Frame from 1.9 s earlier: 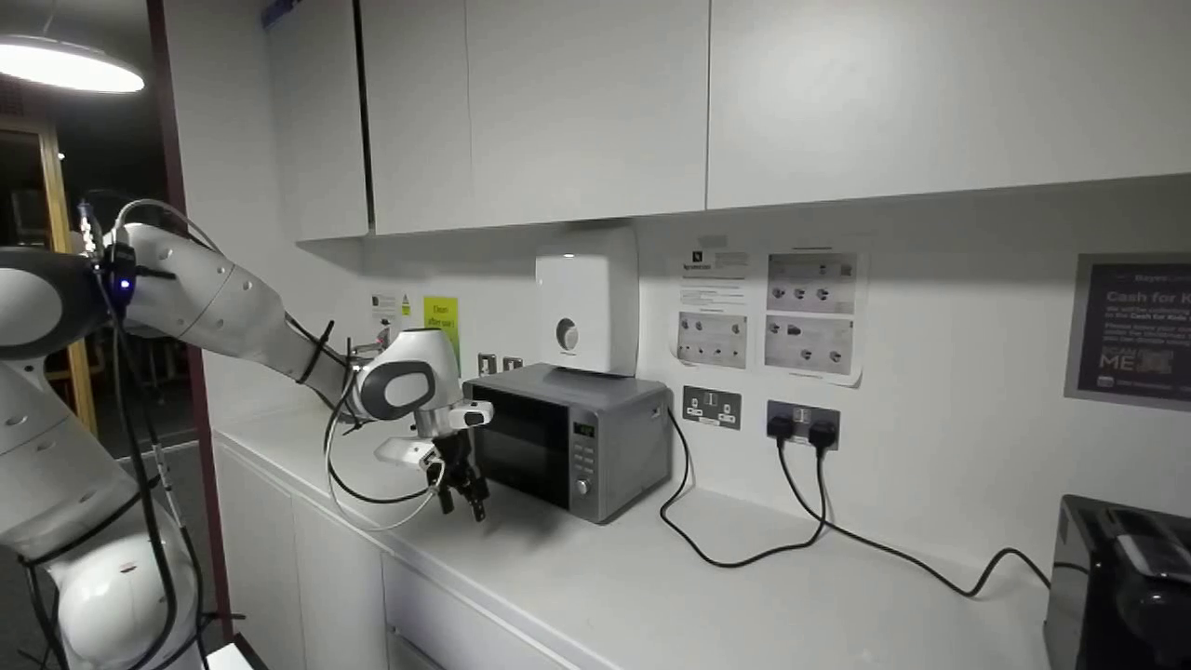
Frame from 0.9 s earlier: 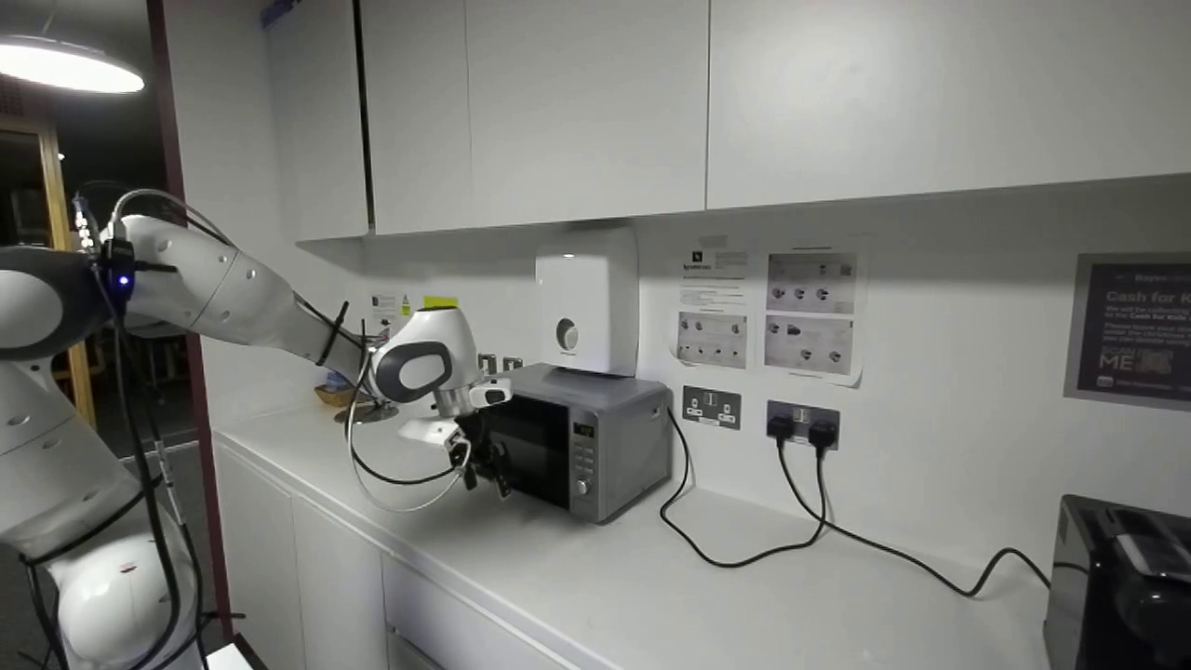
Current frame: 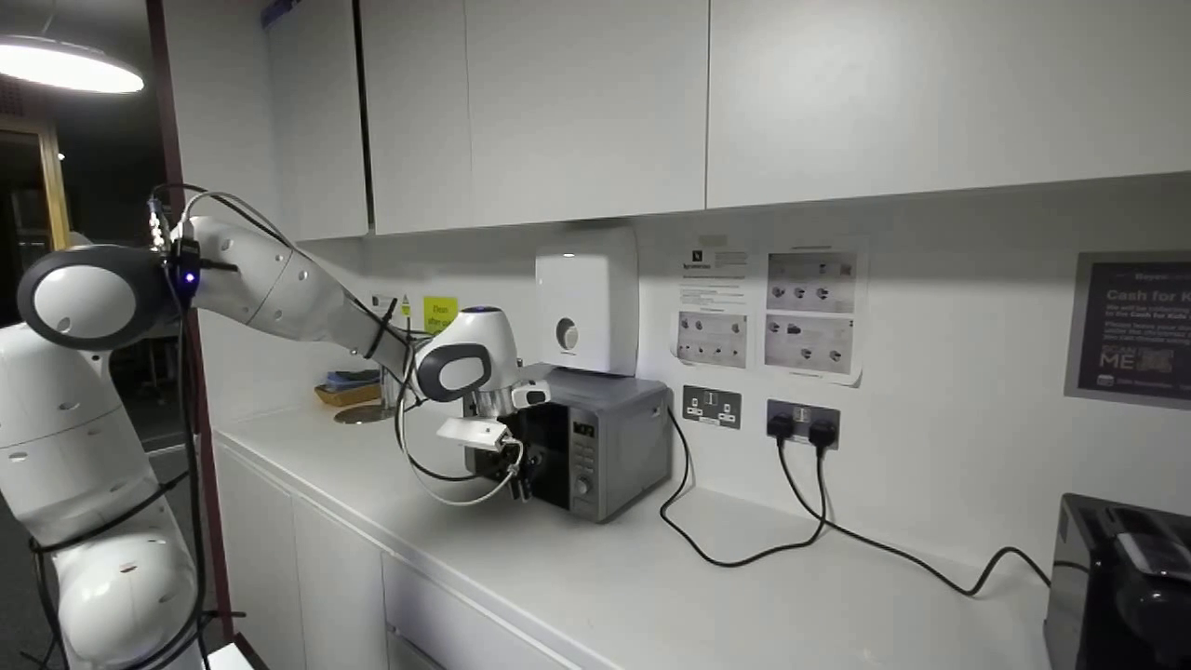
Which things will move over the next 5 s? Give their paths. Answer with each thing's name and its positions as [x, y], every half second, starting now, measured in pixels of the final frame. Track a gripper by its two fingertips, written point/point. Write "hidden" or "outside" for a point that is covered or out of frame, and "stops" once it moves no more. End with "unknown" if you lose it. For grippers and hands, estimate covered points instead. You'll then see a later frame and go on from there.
gripper: [529, 499]/[519, 497] [525, 506]/[525, 506] [543, 503]/[542, 503] [552, 504]/[552, 504] [552, 504]/[552, 504] [545, 511]/[545, 511] [545, 519]/[545, 519] [546, 516]/[546, 516] [549, 510]/[549, 510] [553, 501]/[553, 501] [556, 497]/[555, 497]

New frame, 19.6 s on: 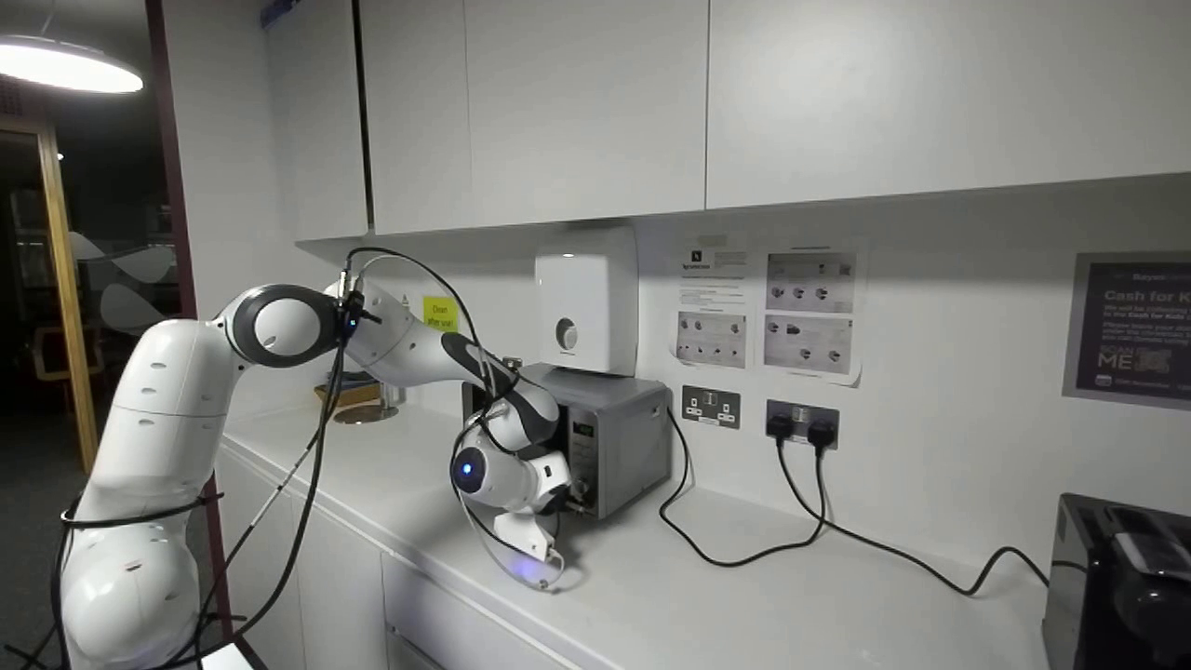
gripper: [580, 509]/[580, 509] [582, 508]/[582, 508] [584, 508]/[584, 508] [584, 508]/[584, 508] [584, 509]/[584, 509] [585, 509]/[585, 509] [590, 511]/[590, 511] [599, 496]/[599, 496] [605, 498]/[605, 498] [604, 517]/[604, 518] [600, 515]/[599, 515]

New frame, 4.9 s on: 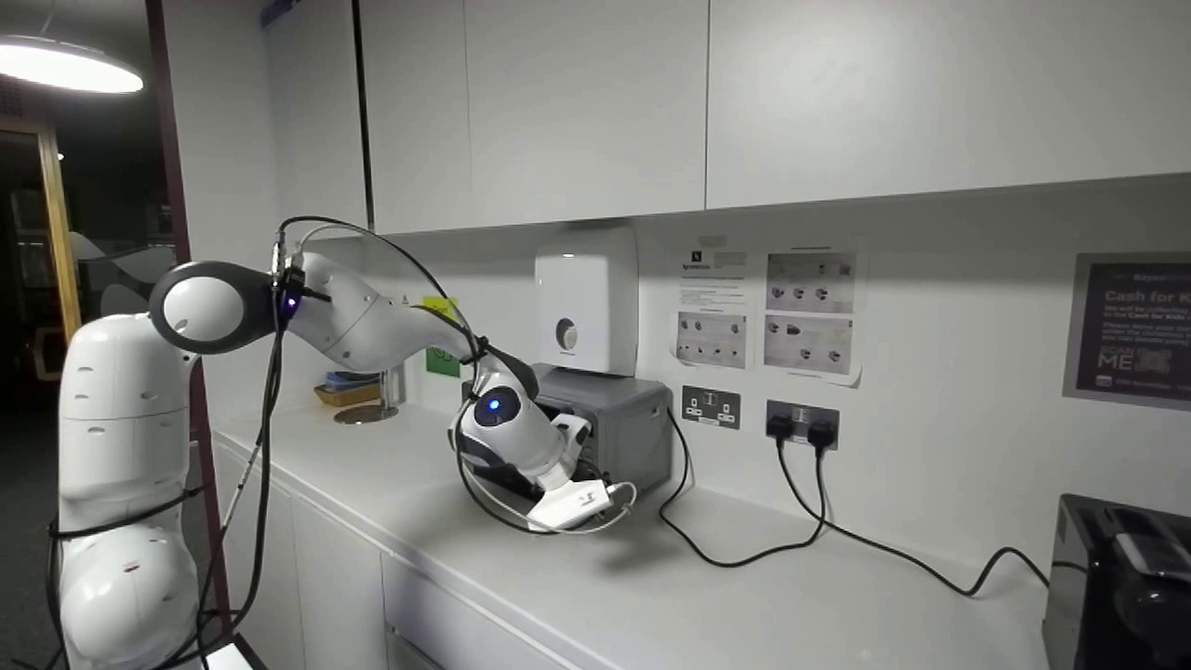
gripper: [601, 516]/[601, 516] [588, 517]/[588, 517] [570, 515]/[570, 516] [553, 506]/[552, 506] [535, 496]/[535, 496] [523, 478]/[522, 478] [516, 466]/[516, 466] [516, 466]/[516, 466] [516, 466]/[516, 466] [516, 467]/[515, 467] [512, 450]/[512, 449]

